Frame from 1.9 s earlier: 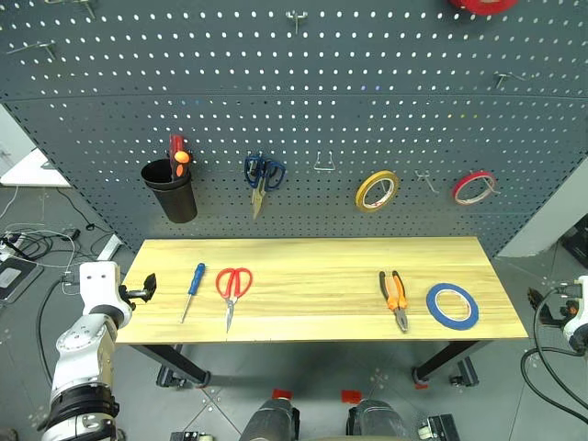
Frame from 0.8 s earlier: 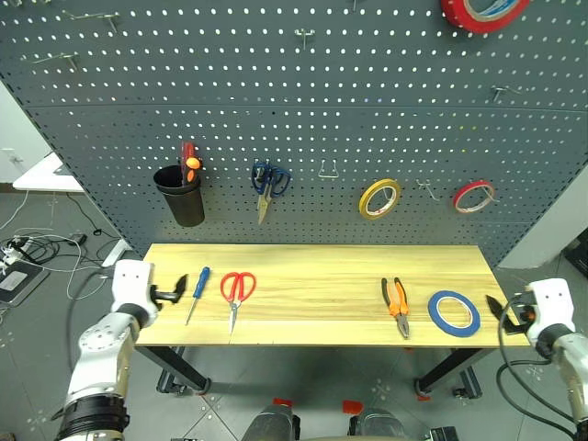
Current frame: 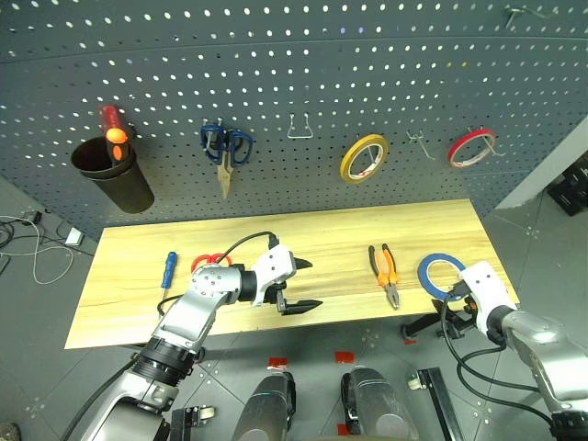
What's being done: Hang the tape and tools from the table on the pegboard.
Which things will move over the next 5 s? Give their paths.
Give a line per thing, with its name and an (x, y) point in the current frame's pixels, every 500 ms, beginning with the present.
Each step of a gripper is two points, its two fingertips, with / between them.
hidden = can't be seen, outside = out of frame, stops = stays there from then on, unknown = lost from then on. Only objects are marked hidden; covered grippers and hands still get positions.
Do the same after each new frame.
blue tape roll: (443, 277) (440, 267) (442, 266) (482, 238) (462, 171) (430, 145) (427, 136) (422, 135) (413, 136) (411, 134) (419, 135)
orange and black pliers: (386, 274) (385, 266) (385, 265) (386, 264) (387, 264) (387, 264) (387, 263) (384, 262) (387, 260) (372, 221) (339, 93)
red scissors: (210, 280) (205, 276) (205, 274) (204, 272) (205, 270) (205, 271) (206, 270) (203, 272) (203, 272) (198, 273) (204, 269)
blue screwdriver: (166, 281) (159, 277) (160, 275) (159, 274) (160, 272) (160, 273) (161, 272) (157, 273) (157, 274) (152, 276) (159, 270)
black cup: (114, 175) (96, 167) (97, 164) (94, 163) (97, 160) (96, 161) (96, 159) (90, 162) (89, 162) (81, 164) (92, 157)
orange and black utility knife: (119, 154) (99, 145) (102, 142) (96, 141) (101, 138) (100, 139) (100, 137) (92, 140) (92, 140) (82, 141) (95, 134)
red utility knife: (117, 137) (96, 126) (97, 123) (94, 120) (98, 118) (97, 118) (97, 117) (89, 119) (89, 118) (79, 120) (92, 114)
left gripper: (322, 302)/(312, 266) (339, 313)/(336, 272) (339, 312)/(336, 271) (349, 268)/(333, 232) (366, 233)/(343, 196) (361, 225)/(337, 191) (297, 285)/(288, 247) (275, 303)/(273, 264) (277, 304)/(275, 265) (275, 276)/(258, 245) (275, 226)/(243, 203)
right gripper: (433, 300)/(471, 289) (432, 278)/(461, 266) (430, 280)/(447, 271) (469, 259)/(476, 255) (439, 190)/(448, 188) (411, 176)/(433, 161) (379, 223)/(418, 217) (370, 234)/(402, 234) (381, 251)/(394, 250) (367, 227)/(380, 224) (330, 109)/(352, 103)

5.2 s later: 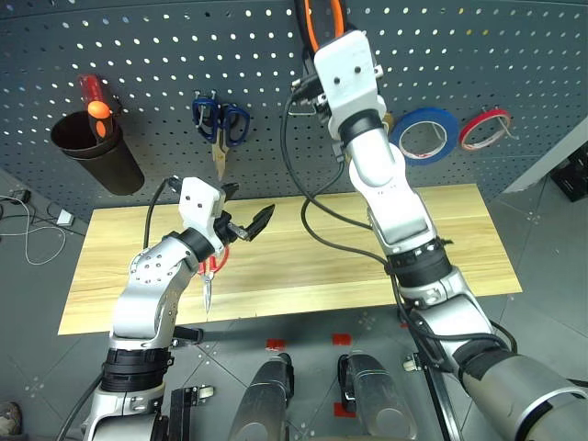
blue tape roll: (424, 136) (425, 134) (432, 132) (437, 132) (439, 132) (432, 130) (433, 131) (435, 132) (438, 134) stops
orange and black pliers: (324, 33) (298, 7) (287, 22) (304, 62) (314, 78) (306, 85) (309, 85) (311, 85) stops
red scissors: (208, 267) (207, 266) (209, 263) (210, 261) (211, 260) (208, 261) (208, 261) (208, 260) (212, 258) (231, 269) (241, 213)
black cup: (98, 153) (94, 152) (96, 147) (100, 143) (103, 142) (94, 146) (95, 144) stops
orange and black utility knife: (102, 130) (97, 129) (99, 124) (105, 120) (107, 119) (96, 123) (99, 121) (100, 121) (108, 122) (104, 123) (103, 122)
red utility knife: (99, 110) (95, 108) (96, 103) (100, 99) (104, 98) (93, 102) (95, 100) (97, 100) (104, 100) (100, 102) (99, 101)
left gripper: (275, 204)/(238, 185) (267, 209)/(231, 190) (263, 204)/(225, 186) (263, 204)/(226, 186) (267, 210)/(231, 193) (248, 264)/(201, 257) (229, 273)/(186, 268) (218, 275)/(191, 272) (210, 270)/(204, 269) (226, 283)/(220, 281) (232, 232)/(227, 231)
right gripper: (313, 52)/(340, 45) (287, 28)/(313, 21) (274, 40)/(302, 31) (293, 77)/(324, 64) (296, 101)/(343, 95) (300, 214)/(338, 192) (274, 299)/(295, 257) (273, 308)/(291, 263) (277, 307)/(294, 261) (282, 290)/(301, 245) (298, 248)/(327, 204)

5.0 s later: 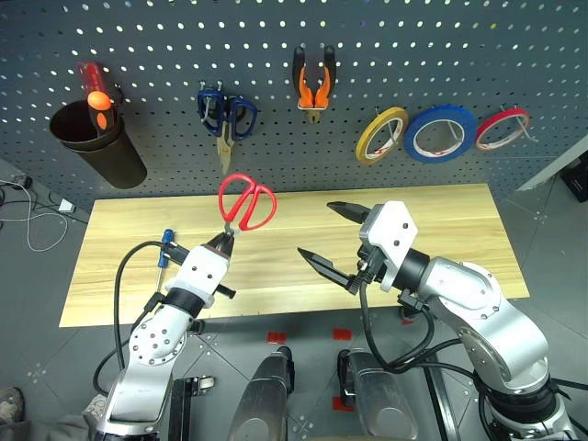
blue tape roll: (440, 134) (433, 133) (433, 132) (433, 133) (429, 130) (435, 125) (427, 118) (428, 121) (429, 129) (422, 130) (422, 139)
orange and black pliers: (314, 86) (309, 86) (309, 86) (309, 86) (304, 85) (305, 77) (293, 70) (297, 73) (304, 80) (300, 84) (306, 95)
red scissors: (241, 213) (222, 160) (218, 138) (222, 144) (214, 140) (207, 134) (198, 127) (205, 126) (214, 129) (211, 133) (216, 139)
blue screwdriver: (164, 260) (161, 262) (161, 262) (163, 261) (159, 263) (160, 259) (158, 263) (124, 228) (71, 157) (99, 186) (153, 189)
black cup: (99, 145) (94, 147) (96, 146) (96, 146) (91, 146) (83, 141) (62, 143) (46, 124) (20, 95) (53, 134) (98, 148)
orange and black utility knife: (103, 122) (98, 124) (100, 123) (100, 123) (94, 123) (85, 118) (62, 120) (54, 88) (46, 39) (83, 98) (112, 116)
red utility knife: (99, 101) (93, 103) (95, 102) (97, 102) (90, 102) (80, 95) (57, 95) (58, 84) (62, 66) (72, 90) (104, 109)
left gripper: (232, 232)/(227, 231) (216, 184)/(209, 182) (219, 170)/(210, 166) (240, 208)/(212, 201) (203, 263)/(153, 260) (178, 250)/(133, 248) (169, 250)/(146, 249) (131, 218)/(122, 217) (79, 144)/(67, 144) (107, 177)/(96, 177) (162, 181)/(150, 178)
right gripper: (298, 248)/(327, 204) (301, 242)/(330, 198) (296, 233)/(327, 189) (287, 234)/(317, 189) (270, 258)/(297, 218) (238, 255)/(269, 215) (237, 264)/(265, 221) (252, 255)/(276, 210) (248, 244)/(272, 194) (256, 254)/(279, 206) (265, 264)/(285, 215)

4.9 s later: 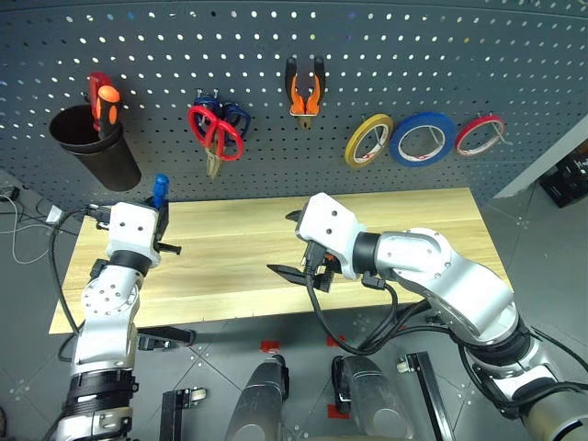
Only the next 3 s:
blue tape roll: (422, 139) (423, 141) (421, 141) (419, 141) (419, 145) (415, 159) (413, 168)
orange and black pliers: (305, 95) (308, 96) (307, 96) (304, 96) (307, 102) (310, 120) (313, 131)
red scissors: (215, 139) (219, 138) (225, 139) (222, 140) (222, 144) (234, 157) (244, 166)
blue screwdriver: (157, 208) (138, 116) (21, 41) (66, 85) (109, 131) (138, 151) (152, 157)
black cup: (96, 148) (103, 148) (105, 148) (103, 149) (109, 152) (130, 165) (143, 173)
orange and black utility knife: (110, 116) (118, 117) (118, 117) (115, 118) (121, 121) (144, 135) (159, 144)
red utility knife: (102, 108) (110, 109) (110, 109) (107, 110) (116, 115) (139, 129) (153, 138)
left gripper: (165, 199)/(154, 197) (150, 108)/(134, 103) (30, 13)/(12, 16) (72, 78)/(53, 79) (133, 85)/(60, 71) (196, 215)/(141, 216) (216, 232)/(163, 232)
right gripper: (266, 266)/(286, 217) (262, 258)/(281, 207) (239, 228)/(267, 177) (228, 219)/(258, 168) (229, 192)/(265, 145) (301, 214)/(339, 184) (375, 237)/(422, 235)

